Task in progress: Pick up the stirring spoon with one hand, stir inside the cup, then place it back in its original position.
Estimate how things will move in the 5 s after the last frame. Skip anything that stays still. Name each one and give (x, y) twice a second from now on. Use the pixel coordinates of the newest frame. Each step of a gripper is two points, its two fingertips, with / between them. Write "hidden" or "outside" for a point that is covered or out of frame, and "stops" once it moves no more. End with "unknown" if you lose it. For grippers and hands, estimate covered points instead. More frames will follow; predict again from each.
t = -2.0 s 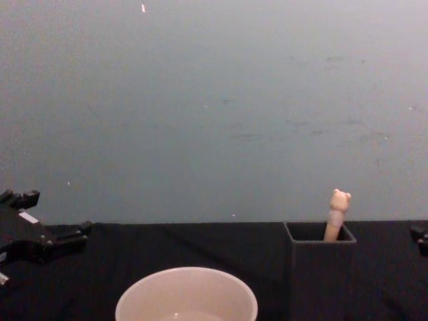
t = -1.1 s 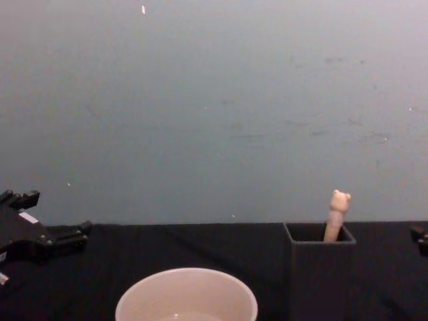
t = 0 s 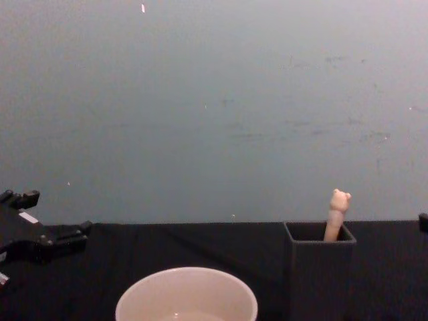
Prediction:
spoon with bear-shaped handle: (325, 256) (325, 256) (325, 256) (325, 256) (325, 256) (325, 256) (325, 256) (326, 256) (329, 256) (331, 256) (330, 248)
robot's right gripper: (426, 221)/outside (401, 225)/outside (349, 224)/(391, 202) (324, 212)/(367, 197) (319, 211)/(362, 200) (317, 208)/(360, 198) (320, 211)/(363, 202) (320, 211)/(362, 202) (325, 208)/(355, 202) (337, 206)/(348, 204) (338, 206)/(347, 204)

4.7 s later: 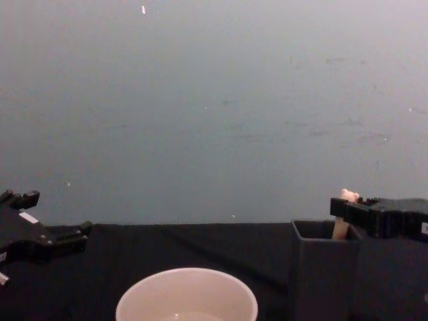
spoon with bear-shaped handle: (332, 255) (329, 243) (325, 231) (322, 219) (315, 174) (308, 128) (266, 177) (224, 226) (198, 267) (185, 275) (179, 276)
black square utensil holder: (325, 272) (322, 273) (319, 274) stops
robot's right gripper: (338, 206)/(347, 204) (338, 206)/(347, 204) (329, 203)/(338, 201) (329, 166)/(339, 165) (342, 107)/(351, 107) (322, 67)/(332, 67) (256, 97)/(266, 96) (227, 155)/(237, 151) (201, 201)/(211, 195) (172, 228)/(182, 220) (173, 217)/(184, 211)

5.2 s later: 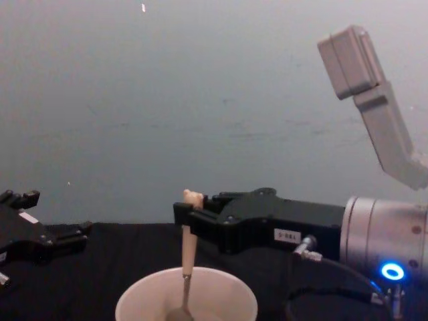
spoon with bear-shaped handle: (187, 267) (217, 263) (225, 280) (186, 293) (174, 292) (188, 284) (211, 276) (222, 284) (202, 293) (195, 287) (206, 274)
robot's right gripper: (181, 211)/(192, 204) (212, 208)/(221, 201) (220, 220)/(229, 211) (182, 232)/(192, 222) (159, 233)/(169, 224) (179, 223)/(189, 215) (205, 214)/(215, 207) (221, 224)/(231, 217) (200, 239)/(209, 230) (162, 225)/(173, 217) (177, 207)/(188, 200)

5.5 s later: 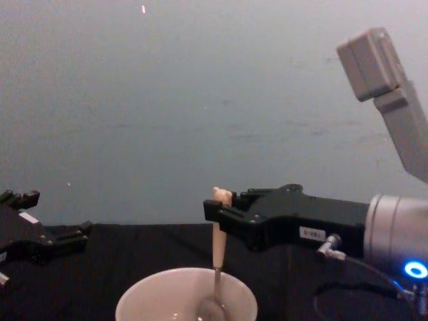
spoon with bear-shaped handle: (217, 261) (207, 258) (197, 255) (204, 238) (230, 192) (282, 147) (310, 154) (329, 175) (326, 205) (317, 238) (319, 251)
robot's right gripper: (211, 208)/(221, 201) (203, 216)/(213, 209) (192, 196)/(203, 190) (204, 177)/(215, 171) (234, 128)/(244, 124) (295, 81)/(305, 79) (346, 76)/(356, 74) (347, 111)/(357, 108) (327, 159)/(336, 156) (319, 189)/(328, 185) (321, 201)/(330, 198)

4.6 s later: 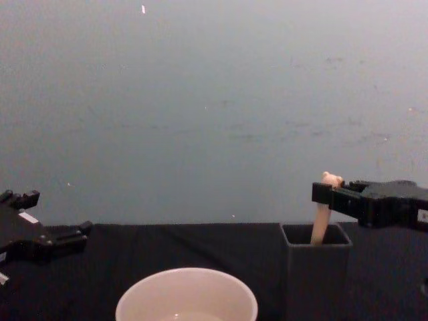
spoon with bear-shaped handle: (316, 245) (320, 253) (324, 258) stops
robot's right gripper: (319, 191)/(328, 188) (322, 203)/(331, 200) (325, 210)/(334, 207) (326, 210)/(335, 207) (322, 210)/(336, 206) (311, 213)/(344, 203) (308, 215)/(348, 201) (322, 179)/(365, 167) (365, 146)/(417, 139) (361, 244)/(415, 225) (362, 249)/(415, 231)

